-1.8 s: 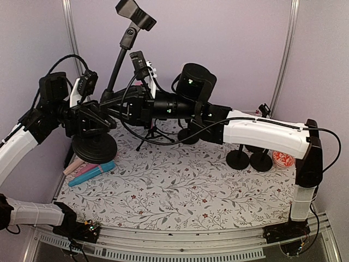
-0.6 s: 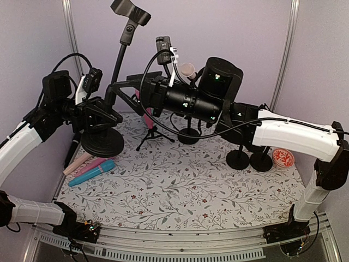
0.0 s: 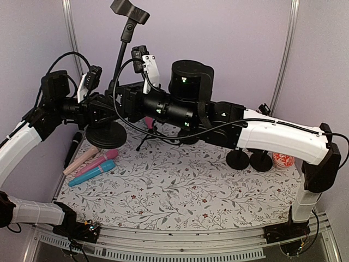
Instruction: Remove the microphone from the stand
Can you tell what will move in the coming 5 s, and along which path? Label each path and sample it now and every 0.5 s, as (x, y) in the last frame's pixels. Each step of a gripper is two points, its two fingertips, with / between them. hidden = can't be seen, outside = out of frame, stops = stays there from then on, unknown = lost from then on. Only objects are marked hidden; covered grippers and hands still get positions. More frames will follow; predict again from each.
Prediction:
black round-base microphone stand with clip: (114, 83) (113, 84) (110, 89) (99, 93) (105, 86) (111, 78) (114, 78) (117, 82) (119, 87) (119, 90) (115, 93)
robot's left gripper: (123, 111)/(121, 113) (122, 111)/(120, 113) (116, 120)/(112, 122) (114, 131)/(109, 134) (119, 127)/(115, 129) (124, 101)/(123, 104) (125, 102)/(125, 104) (126, 105)/(126, 107) (126, 111)/(127, 113) (127, 114)/(127, 116) (125, 121)/(123, 123)
robot's right gripper: (105, 94)/(116, 91) (105, 92)/(111, 90) (101, 102)/(103, 99) (96, 111)/(94, 106) (104, 111)/(101, 100) (112, 91)/(132, 88) (104, 86)/(124, 84) (110, 90)/(122, 89) (112, 90)/(121, 90) (112, 93)/(117, 93) (107, 100)/(110, 98)

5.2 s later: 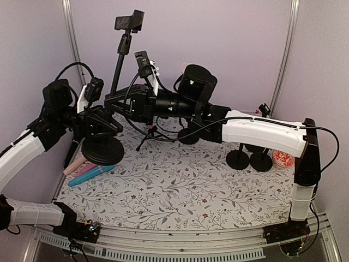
black round-base microphone stand with clip: (112, 96) (107, 98) (110, 85) (116, 85) (118, 89) (112, 92) (108, 94) (108, 96) (109, 94) (110, 91) (110, 90)
robot's left gripper: (121, 128)/(117, 131) (118, 134)/(113, 137) (122, 114)/(119, 116) (127, 111)/(126, 113) (126, 112)/(126, 115) (123, 119)/(121, 122) (116, 131)/(112, 133) (118, 131)/(114, 134) (122, 118)/(120, 121) (123, 117)/(121, 119) (123, 116)/(121, 118)
robot's right gripper: (104, 106)/(104, 102) (106, 118)/(97, 109) (110, 99)/(125, 94) (105, 98)/(119, 95) (109, 95)/(114, 94) (104, 102)/(106, 100) (96, 112)/(94, 108) (105, 119)/(97, 109) (98, 93)/(111, 87) (100, 99)/(115, 93) (104, 98)/(108, 97)

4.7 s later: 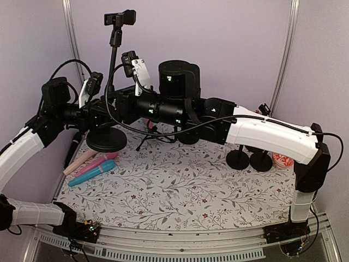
black round-base microphone stand with clip: (111, 89) (110, 92) (110, 96) (115, 100) (115, 98) (110, 95) (105, 97) (110, 93) (116, 88) (119, 88) (119, 90)
robot's left gripper: (123, 116)/(121, 118) (122, 117)/(120, 119) (120, 126)/(116, 128) (122, 117)/(117, 125) (122, 132)/(121, 133) (119, 131)/(117, 133) (114, 137)/(110, 140) (115, 134)/(111, 137) (125, 120)/(123, 122) (126, 119)/(125, 121) (126, 122)/(125, 124)
robot's right gripper: (102, 99)/(112, 96) (103, 99)/(107, 97) (102, 108)/(105, 106) (110, 113)/(113, 110) (109, 110)/(113, 107) (106, 108)/(110, 105) (99, 115)/(99, 112) (104, 110)/(106, 102) (108, 105)/(129, 98) (109, 91)/(124, 86) (112, 102)/(122, 98)

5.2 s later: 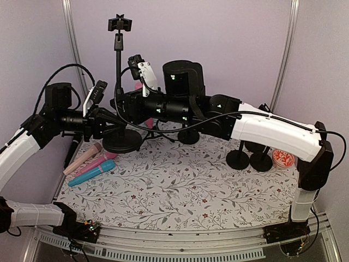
black round-base microphone stand with clip: (119, 91) (119, 93) (120, 94) (122, 95) (122, 97) (119, 98) (118, 100) (118, 100) (120, 96) (122, 94) (123, 92)
robot's left gripper: (125, 123)/(125, 125) (125, 125)/(124, 127) (125, 126)/(125, 128) (124, 129)/(123, 131) (121, 132)/(119, 134) (118, 135)/(115, 137) (116, 139)/(112, 140) (114, 141)/(110, 142) (117, 134)/(114, 136) (122, 128)/(120, 131) (122, 127)/(120, 130)
robot's right gripper: (112, 102)/(123, 98) (111, 102)/(122, 98) (114, 102)/(119, 100) (115, 104)/(119, 102) (113, 106)/(116, 104) (111, 107)/(113, 105) (111, 111)/(111, 108) (112, 115)/(110, 111) (119, 92)/(129, 88) (113, 92)/(126, 88) (113, 93)/(117, 92)

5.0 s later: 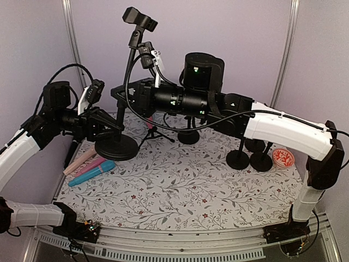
black round-base microphone stand with clip: (123, 92) (130, 98) (166, 116) (212, 144) (229, 145) (240, 152) (238, 151) (230, 140) (222, 130) (216, 125) (212, 127)
robot's left gripper: (122, 127)/(120, 129) (117, 134)/(114, 136) (128, 123)/(120, 140) (126, 126)/(124, 145) (124, 127)/(123, 146) (121, 127)/(121, 145) (122, 127)/(120, 145) stops
robot's right gripper: (113, 93)/(116, 91) (113, 100)/(113, 97) (153, 119)/(156, 116) (203, 142)/(207, 140) (205, 141)/(226, 134) (216, 129)/(235, 122) (205, 130)/(218, 124) (204, 113)/(217, 110) (202, 127)/(219, 122) (209, 131)/(225, 126) (211, 86)/(227, 84)

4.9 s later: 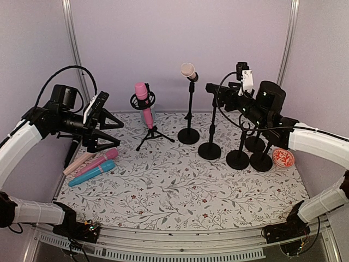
black round-base microphone stand with clip: (212, 127) (213, 128) (213, 128) (213, 128) (213, 128) (212, 128) (211, 128) (212, 128) (212, 131) (212, 133) (212, 136)
robot's right gripper: (212, 87)/(228, 84) (208, 92)/(218, 89) (213, 81)/(223, 78) (217, 88)/(220, 87) (219, 88)/(221, 88) (213, 82)/(225, 80) (208, 88)/(217, 86) (211, 92)/(218, 91) (212, 100)/(219, 99) (209, 112)/(217, 111) (208, 113)/(224, 109)

